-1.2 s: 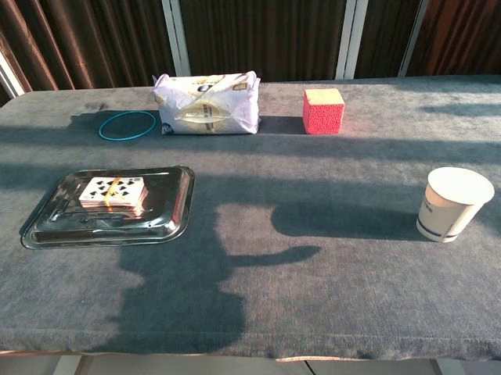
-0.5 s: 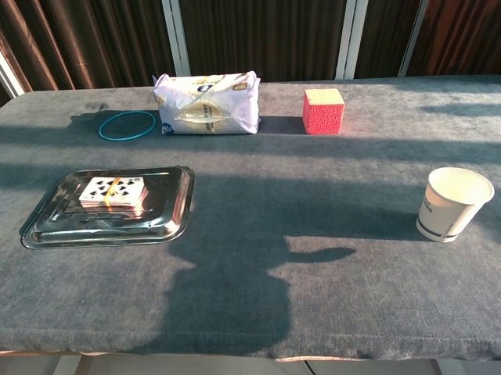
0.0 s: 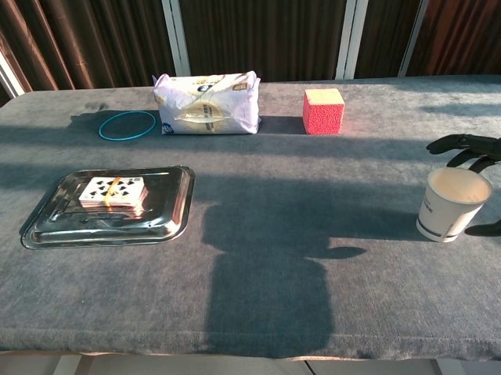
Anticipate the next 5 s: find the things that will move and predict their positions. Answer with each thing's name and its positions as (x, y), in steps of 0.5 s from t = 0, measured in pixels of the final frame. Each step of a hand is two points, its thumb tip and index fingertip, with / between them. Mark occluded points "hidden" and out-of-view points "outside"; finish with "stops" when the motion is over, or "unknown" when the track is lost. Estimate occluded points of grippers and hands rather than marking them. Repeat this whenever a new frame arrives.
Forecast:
white paper cup: (452, 205) (455, 196) (468, 165) (478, 168) (451, 180) (440, 174) (439, 173) (441, 168) (444, 146) (446, 146) (442, 161)
right robot hand: (466, 230)/(430, 151) (442, 217)/(425, 167) (454, 192)/(443, 153) (476, 199)/(450, 161) (461, 214)/(412, 159) (470, 203)/(420, 135) (463, 198)/(422, 138) (453, 191)/(427, 146) (464, 157)/(434, 124) (464, 147)/(427, 136) (454, 161)/(417, 162)

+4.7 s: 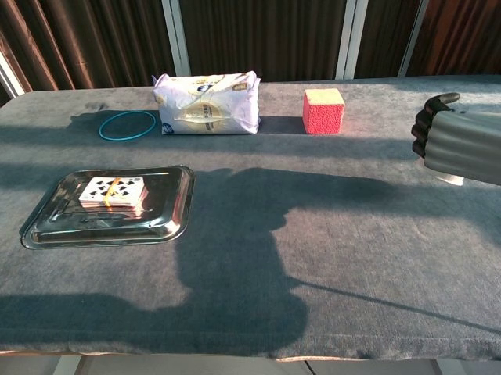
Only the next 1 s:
white paper cup: (447, 153) (439, 166) (429, 173)
right robot hand: (459, 153)/(422, 153) (450, 166)/(413, 167) (473, 166)/(400, 130)

